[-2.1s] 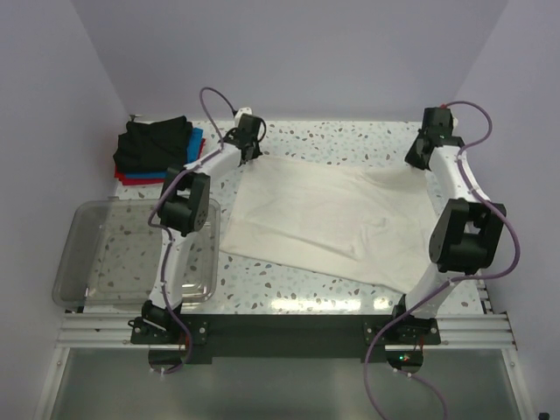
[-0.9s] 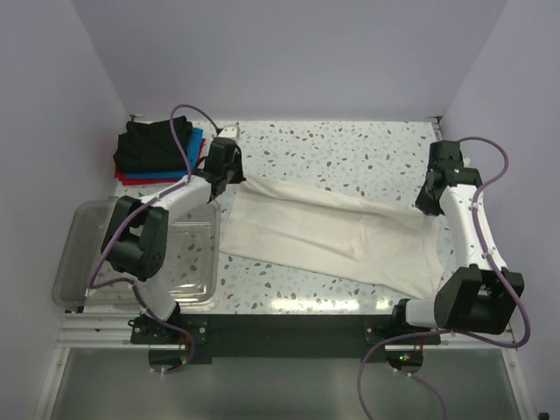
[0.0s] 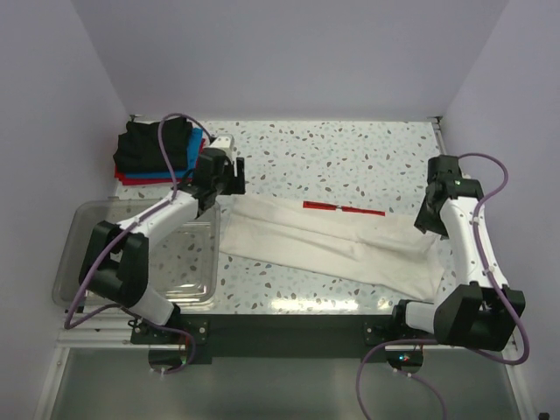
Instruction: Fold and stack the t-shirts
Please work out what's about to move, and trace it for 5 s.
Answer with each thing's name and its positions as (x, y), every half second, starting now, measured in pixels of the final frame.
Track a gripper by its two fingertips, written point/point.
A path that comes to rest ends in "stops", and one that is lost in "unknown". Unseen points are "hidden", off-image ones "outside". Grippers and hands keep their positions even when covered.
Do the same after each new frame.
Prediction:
robot's left gripper: (223, 182)/(244, 182) (242, 167)/(264, 166) (246, 179)/(268, 177) (244, 181)/(266, 179) (243, 182)/(265, 180) (240, 190)/(263, 188) (239, 193)/(262, 191) (239, 187)/(262, 185) (240, 192)/(255, 191) (244, 196)/(245, 196) (243, 193)/(243, 193)
robot's right gripper: (426, 231)/(441, 237) (410, 217)/(426, 223) (396, 222)/(407, 227) (397, 230)/(400, 231) (396, 230)/(396, 230) (381, 244)/(381, 244) (373, 263)/(373, 263) (372, 274)/(372, 274) stops

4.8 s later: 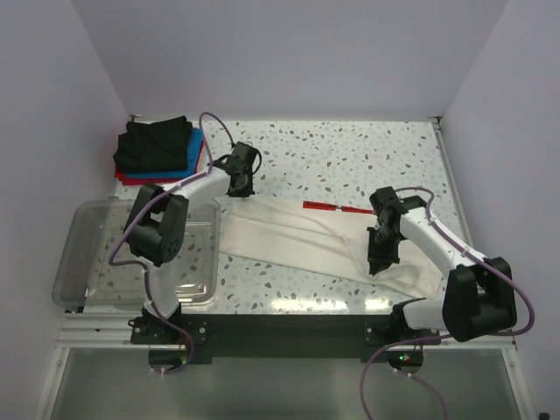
robot's left gripper: (244, 194)/(244, 194) (239, 195)/(245, 195) (239, 193)/(250, 192) (240, 200)/(246, 199) (239, 195)/(242, 195) (232, 208)/(236, 207) (229, 212)/(234, 212) (226, 212)/(231, 211) (237, 207)/(243, 207) (255, 210)/(259, 210) (259, 181)/(263, 181)
robot's right gripper: (371, 274)/(371, 274) (371, 274)/(371, 274) (371, 276)/(371, 276) (371, 277)/(371, 277) (371, 277)/(371, 277) (371, 277)/(371, 277) (372, 279)/(372, 279) (377, 290)/(377, 290) (365, 278)/(385, 283) (357, 242)/(381, 251) (356, 244)/(379, 254)

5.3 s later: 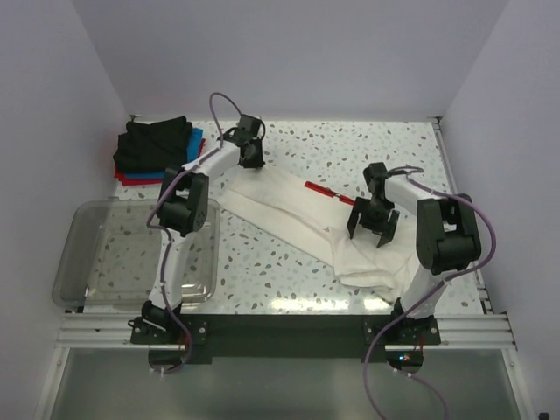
white t-shirt with red print: (326, 228) (319, 215) (312, 201) (312, 201) (312, 201) (312, 201) (312, 202) (312, 202) (313, 204) (316, 210) (325, 210)
robot's left gripper: (257, 166)/(261, 166) (249, 153)/(254, 153) (263, 155)/(267, 155) (266, 175)/(270, 174) (295, 181)/(299, 181) (312, 189)/(318, 189) (313, 190)/(321, 191) (273, 169)/(281, 168) (270, 181)/(277, 180) (264, 199)/(270, 199) (281, 225)/(287, 226)
robot's right gripper: (352, 237)/(376, 246) (340, 195)/(365, 204) (373, 197)/(397, 210) (375, 241)/(396, 252) (382, 249)/(385, 250) (377, 252)/(377, 252) (378, 261)/(378, 261) (372, 238)/(390, 245) (371, 240)/(373, 241) (382, 237)/(383, 237) (409, 202)/(409, 202)

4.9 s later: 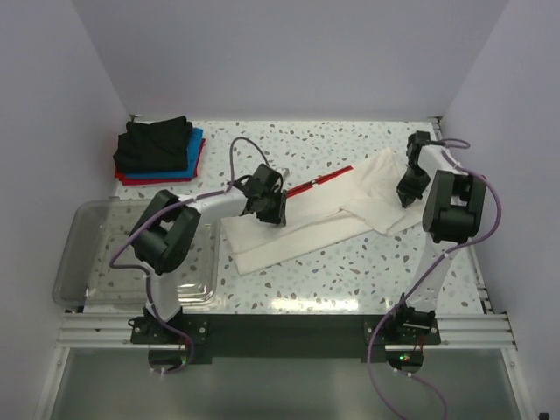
white t-shirt with red print: (325, 210) (326, 213) (326, 213) (326, 214) (327, 209) (327, 199) stops
robot's left gripper: (279, 222)/(285, 223) (285, 211)/(291, 212) (279, 222)/(284, 224) (277, 238)/(280, 239) (297, 253)/(300, 253) (325, 255)/(328, 255) (324, 227)/(331, 227) (281, 230)/(303, 237) (264, 262)/(285, 268) (266, 264)/(286, 270) (271, 264)/(290, 269)
robot's right gripper: (406, 206)/(406, 206) (406, 188)/(414, 193) (386, 206)/(386, 206) (386, 207)/(386, 207) (379, 181)/(379, 181) (350, 153)/(350, 153) (331, 146)/(340, 151) (341, 182)/(361, 189) (353, 276)/(371, 283) (353, 278)/(367, 284) (355, 281)/(359, 282)

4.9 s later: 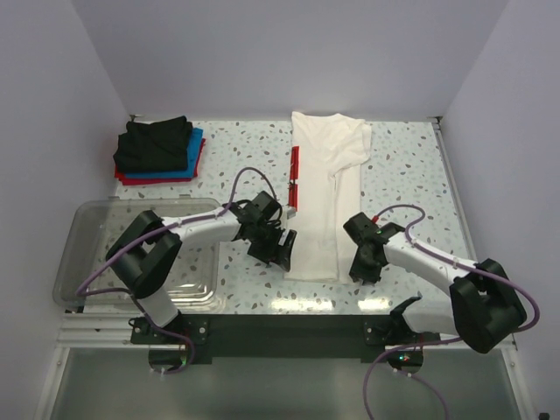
white t-shirt with red print: (326, 195) (326, 195) (326, 195) (326, 195) (326, 194) (326, 182) (326, 172) (326, 167) stops
robot's left gripper: (270, 263)/(290, 269) (277, 266)/(295, 271) (281, 273)/(292, 277) (286, 280)/(289, 281) (282, 278)/(282, 278) (285, 235)/(285, 235) (292, 198)/(292, 198) (290, 176)/(290, 176) (279, 163)/(300, 161) (268, 193)/(290, 193) (271, 208)/(292, 208)
robot's right gripper: (355, 281)/(362, 283) (356, 281)/(356, 281) (356, 281)/(356, 281) (357, 281)/(357, 281) (361, 276)/(361, 276) (355, 246)/(355, 246) (354, 201)/(354, 201) (357, 180)/(357, 180) (349, 160)/(371, 169) (352, 192)/(375, 201) (348, 210)/(370, 219)

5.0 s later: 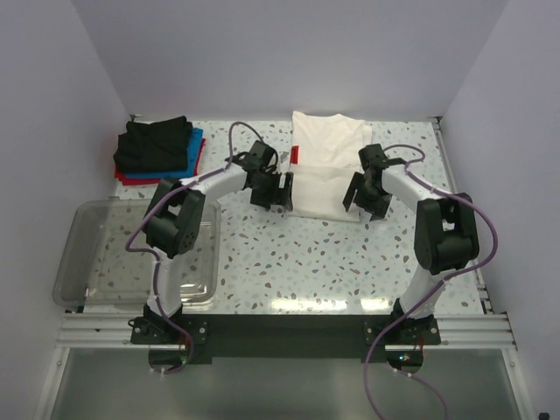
white t-shirt with red print: (326, 167) (326, 167) (326, 167) (326, 167) (326, 167) (327, 170) (331, 181) (336, 199) (339, 206) (337, 203) (335, 198)
robot's left gripper: (271, 208)/(292, 208) (277, 210)/(295, 210) (280, 214)/(292, 214) (283, 213)/(291, 213) (290, 214)/(294, 215) (291, 214)/(291, 214) (293, 224)/(293, 224) (292, 233)/(292, 233) (294, 230)/(294, 230) (302, 196)/(302, 196) (299, 182)/(299, 182)
robot's right gripper: (348, 210)/(370, 219) (350, 218)/(369, 226) (352, 221)/(364, 226) (354, 221)/(357, 222) (354, 221)/(356, 221) (356, 221)/(356, 221) (366, 233)/(366, 233) (374, 252)/(374, 252) (377, 255)/(377, 255) (376, 225)/(376, 225) (373, 202)/(373, 202)

